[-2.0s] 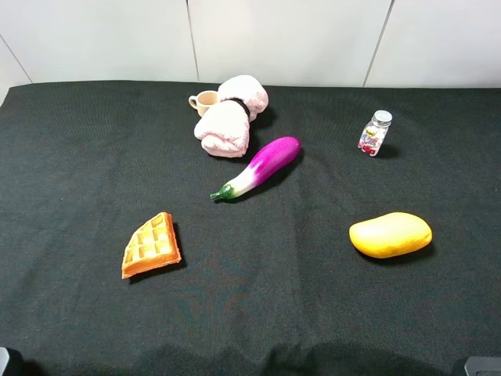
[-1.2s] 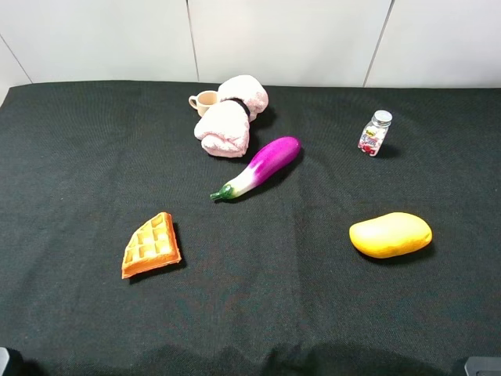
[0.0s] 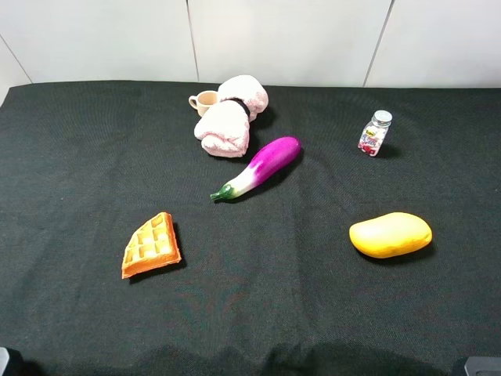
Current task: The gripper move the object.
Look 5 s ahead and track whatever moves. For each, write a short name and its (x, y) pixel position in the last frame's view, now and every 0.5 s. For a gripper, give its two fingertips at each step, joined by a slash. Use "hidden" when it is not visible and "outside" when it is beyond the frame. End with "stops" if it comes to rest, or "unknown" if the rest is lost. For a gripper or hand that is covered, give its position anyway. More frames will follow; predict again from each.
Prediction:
black robot gripper: outside outside outside outside outside (3, 87)/(51, 90) (26, 98)/(79, 101) (69, 96)/(117, 102) (138, 100)/(181, 113) (188, 112)/(227, 129) (213, 132)/(250, 154)

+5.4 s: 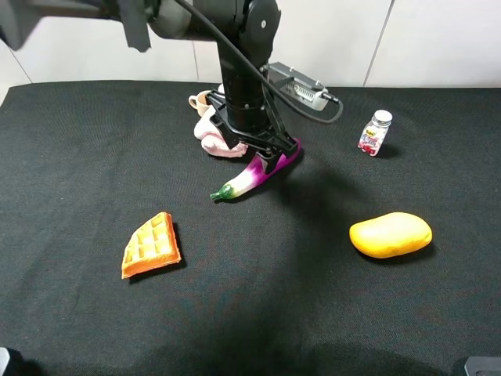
purple and white eggplant: (259, 167) (259, 167) (259, 167) (259, 167) (259, 167) (259, 167) (261, 169) (261, 169) (265, 152) (277, 115) (280, 106)
black robot gripper: (233, 148)/(268, 173) (239, 150)/(274, 174) (245, 153)/(280, 174) (250, 155)/(285, 175) (249, 156)/(284, 176) (249, 158)/(282, 178) (259, 157)/(276, 172) (259, 157)/(276, 172) (265, 145)/(282, 161) (277, 109)/(298, 125) (280, 100)/(301, 116)

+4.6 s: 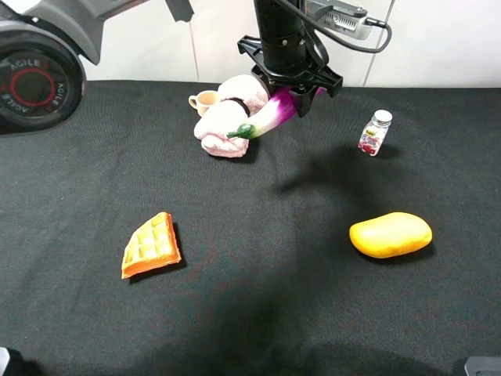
purple and white eggplant: (280, 107) (280, 106) (268, 100) (254, 93) (234, 95) (197, 108) (140, 133) (68, 168) (24, 180) (42, 180) (68, 185)
black robot gripper: (280, 100)/(301, 117) (280, 100)/(301, 116) (269, 93)/(291, 110) (255, 86)/(277, 102) (235, 87)/(259, 103) (199, 99)/(225, 117) (145, 125)/(172, 146) (77, 155)/(106, 178) (37, 164)/(68, 185) (51, 168)/(78, 187) (74, 176)/(99, 192)

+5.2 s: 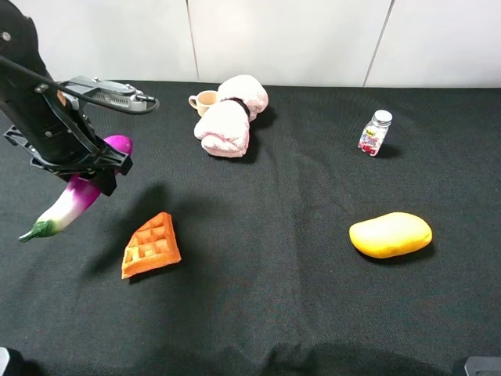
purple and white eggplant: (80, 189) (93, 205) (96, 210) (98, 215) (101, 218) (101, 222) (100, 224) (101, 226) stops
black robot gripper: (85, 179)/(109, 195) (97, 197)/(121, 212) (100, 202)/(123, 217) (102, 207)/(125, 222) (104, 209)/(126, 225) (103, 213)/(125, 228) (103, 215)/(124, 230) (100, 215)/(124, 231) (98, 215)/(125, 233) (92, 213)/(128, 235) (89, 210)/(127, 229)

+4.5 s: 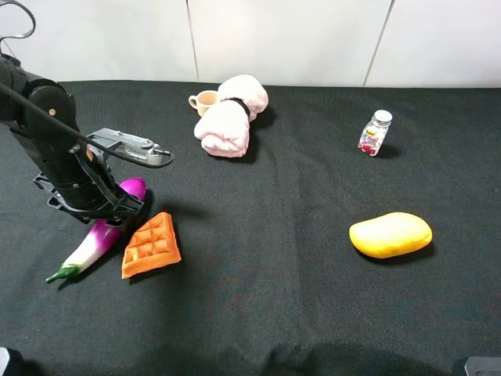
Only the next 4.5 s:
black robot gripper: (92, 213)/(128, 235) (90, 210)/(127, 229) (81, 199)/(124, 216) (69, 185)/(119, 201) outside outside outside outside outside outside

